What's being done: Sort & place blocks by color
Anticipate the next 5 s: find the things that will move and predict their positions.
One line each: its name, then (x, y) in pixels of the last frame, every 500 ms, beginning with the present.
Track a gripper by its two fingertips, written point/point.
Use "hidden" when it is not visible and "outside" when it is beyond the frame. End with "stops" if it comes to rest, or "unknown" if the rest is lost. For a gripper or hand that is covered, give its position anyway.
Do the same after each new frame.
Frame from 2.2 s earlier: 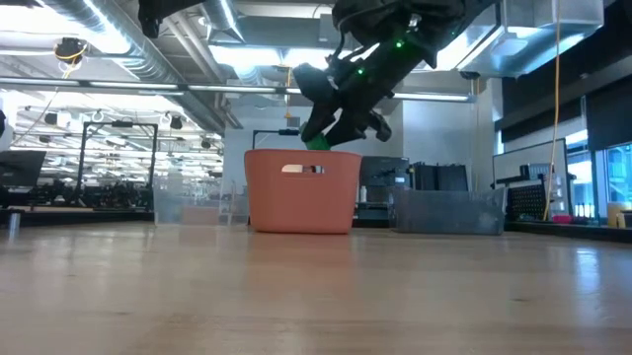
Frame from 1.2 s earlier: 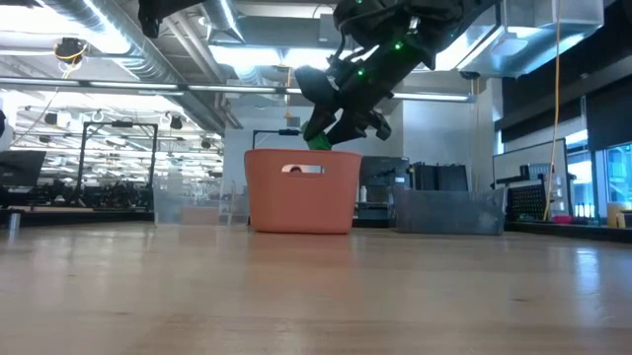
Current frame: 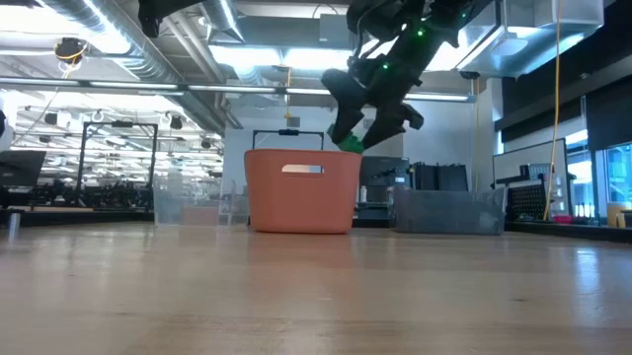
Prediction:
robot's left gripper: outside outside outside outside outside outside (211, 12)/outside (233, 70)/(226, 48) (241, 77)/(234, 55) (244, 77)/(242, 57) (244, 77)/(242, 57)
robot's right gripper: (335, 141)/(361, 149) (324, 129)/(349, 141) (377, 8)/(401, 13) outside/(364, 3) (422, 28)/(431, 51) outside/(522, 52) outside/(511, 71) outside/(595, 51) outside/(596, 91) outside/(576, 131) outside/(557, 126)

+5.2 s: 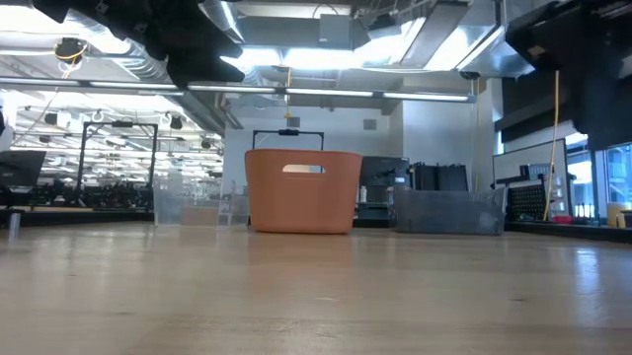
green block: hidden hidden hidden (630, 249) (539, 177) (388, 57) (327, 17) (312, 67) (306, 128) (308, 146) hidden
robot's left gripper: (244, 77)/(242, 57) (243, 78)/(241, 59) (243, 78)/(242, 59) (243, 78)/(242, 59) (230, 49)/(228, 27) (219, 32)/(219, 9) (227, 2)/outside (224, 21)/outside (223, 31)/(224, 4) (222, 33)/(224, 6) (214, 16)/outside
robot's right gripper: outside/(574, 120) outside outside outside (541, 181)/(507, 181) (366, 47)/(366, 62) outside/(309, 9) (303, 39)/(310, 51) (294, 125)/(302, 131) (293, 139)/(307, 148) (293, 105)/(309, 120)

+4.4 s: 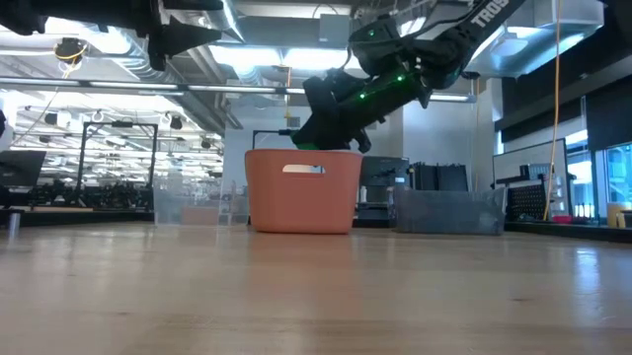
robot's left gripper: (222, 33)/(224, 6) (218, 20)/outside (202, 13)/outside (201, 19)/outside (189, 8)/outside outside (201, 5)/outside (204, 14)/outside (171, 36)/outside outside outside
robot's right gripper: (295, 141)/(305, 148) (292, 121)/(309, 134) (296, 34)/(299, 67) outside/(292, 3) outside outside outside/(408, 9) outside outside outside outside

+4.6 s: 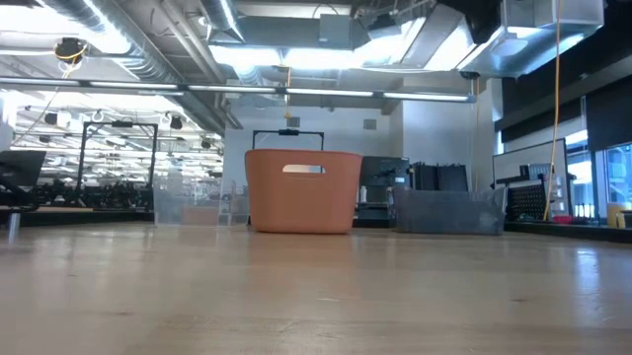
green block: hidden hidden hidden hidden hidden hidden (109, 15) (181, 3) hidden (289, 1) hidden
robot's left gripper: outside outside outside outside outside outside (17, 45)/(7, 21) (232, 8)/outside (295, 14)/outside (298, 8)/outside (299, 7)/outside
robot's right gripper: outside outside outside outside outside outside outside outside outside/(408, 2) outside outside/(356, 10)

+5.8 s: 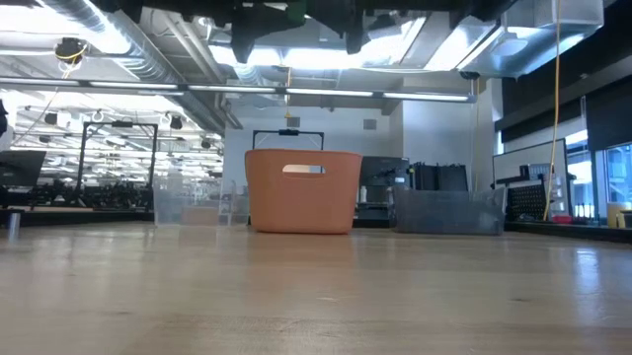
green block: (296, 9) (296, 12) (298, 13) (347, 26) (376, 42) hidden hidden hidden hidden hidden hidden
robot's left gripper: (304, 19)/(304, 2) (305, 22)/(304, 4) (305, 23)/(304, 6) (268, 40)/(269, 10) (221, 29)/(223, 2) (213, 24)/outside stops
robot's right gripper: outside/(294, 6) outside/(284, 12) outside/(283, 0) (340, 5)/(340, 21) (369, 25)/(369, 41) (322, 82)/(327, 93) (306, 134)/(315, 141) (300, 119)/(317, 134) (343, 33)/(345, 68) outside/(378, 12) outside/(378, 12)

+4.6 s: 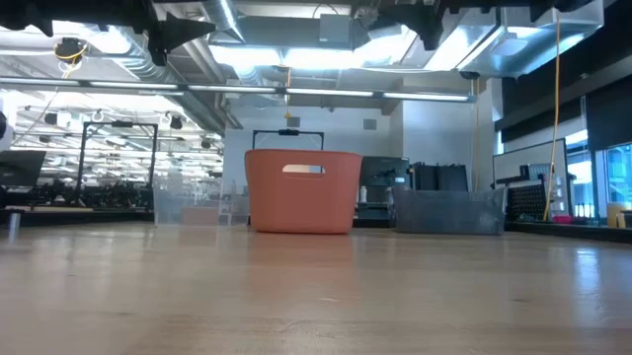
robot's left gripper: (216, 25)/outside (216, 29)/(213, 1) (211, 62)/(213, 38) (144, 92)/(158, 71) (58, 95)/(85, 73) (33, 90)/(70, 70) outside outside outside outside outside
robot's right gripper: outside/(378, 11) outside/(378, 12) outside/(378, 14) outside/(380, 27) outside/(380, 25) outside/(380, 26) outside/(382, 35) outside/(383, 38) outside/(384, 41) stops

